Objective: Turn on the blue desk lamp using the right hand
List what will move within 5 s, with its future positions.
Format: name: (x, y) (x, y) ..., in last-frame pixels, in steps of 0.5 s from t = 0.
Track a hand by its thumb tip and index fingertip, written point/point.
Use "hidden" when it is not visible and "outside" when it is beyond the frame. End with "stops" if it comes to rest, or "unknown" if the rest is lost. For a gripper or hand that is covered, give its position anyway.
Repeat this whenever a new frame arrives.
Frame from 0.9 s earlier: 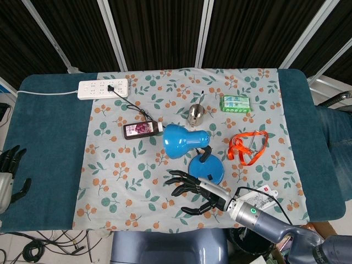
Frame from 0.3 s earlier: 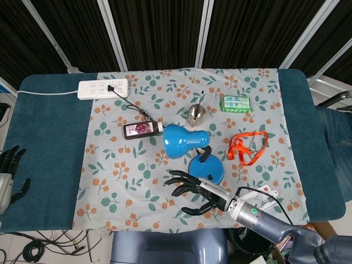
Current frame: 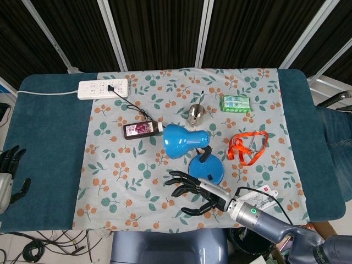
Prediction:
right robot hand: (182, 209)/(169, 173) (183, 210)/(171, 174) (201, 202)/(186, 179) (219, 193)/(205, 177) (222, 195)/(209, 177) (221, 194)/(209, 177) (220, 195)/(209, 177) (219, 195)/(209, 177) (219, 193)/(209, 174) (221, 179)/(213, 162) (252, 180)/(251, 148)

